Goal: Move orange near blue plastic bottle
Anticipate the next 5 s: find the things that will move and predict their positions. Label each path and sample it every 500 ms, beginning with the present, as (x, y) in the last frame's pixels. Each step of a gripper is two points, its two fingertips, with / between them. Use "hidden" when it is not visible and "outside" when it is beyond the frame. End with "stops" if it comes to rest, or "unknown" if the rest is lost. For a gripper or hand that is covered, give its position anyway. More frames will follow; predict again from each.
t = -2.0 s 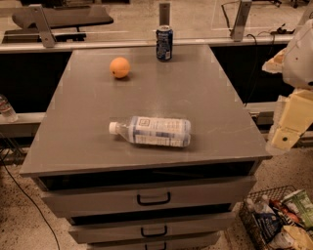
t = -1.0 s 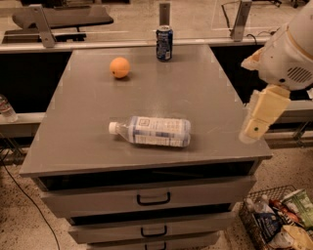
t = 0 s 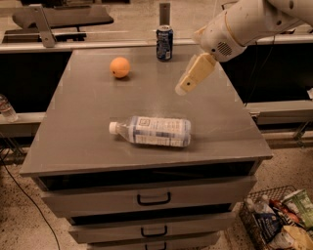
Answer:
orange: (120, 67) (120, 67) (120, 67) (120, 67) (120, 67) (120, 67) (119, 67) (122, 66) (125, 62) (129, 67) (130, 76)
robot gripper: (180, 91)/(181, 82) (176, 91)/(178, 82) (152, 85)/(155, 77) (127, 81)/(131, 72) (109, 82)/(114, 71) (104, 80)/(112, 68) (108, 74)/(112, 65) (112, 71)/(117, 63) (115, 68)/(119, 60) (120, 74)/(123, 65) (121, 85)/(123, 75)

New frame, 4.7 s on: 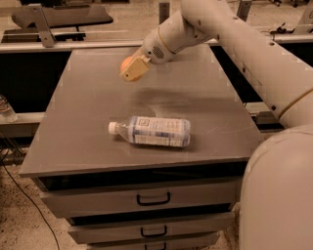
orange: (133, 69) (129, 80) (124, 87) (120, 93) (119, 97) (119, 101) (119, 104) (120, 107) (128, 110) (132, 112) (131, 112)
robot gripper: (123, 77)/(126, 68) (120, 89)/(122, 79) (115, 96)/(118, 87) (112, 102)/(114, 92) (111, 107)/(113, 97) (111, 111)/(113, 100) (109, 114)/(112, 103) (108, 118)/(111, 106) (109, 119)/(111, 107) (112, 117)/(114, 106) (129, 108)/(132, 98)

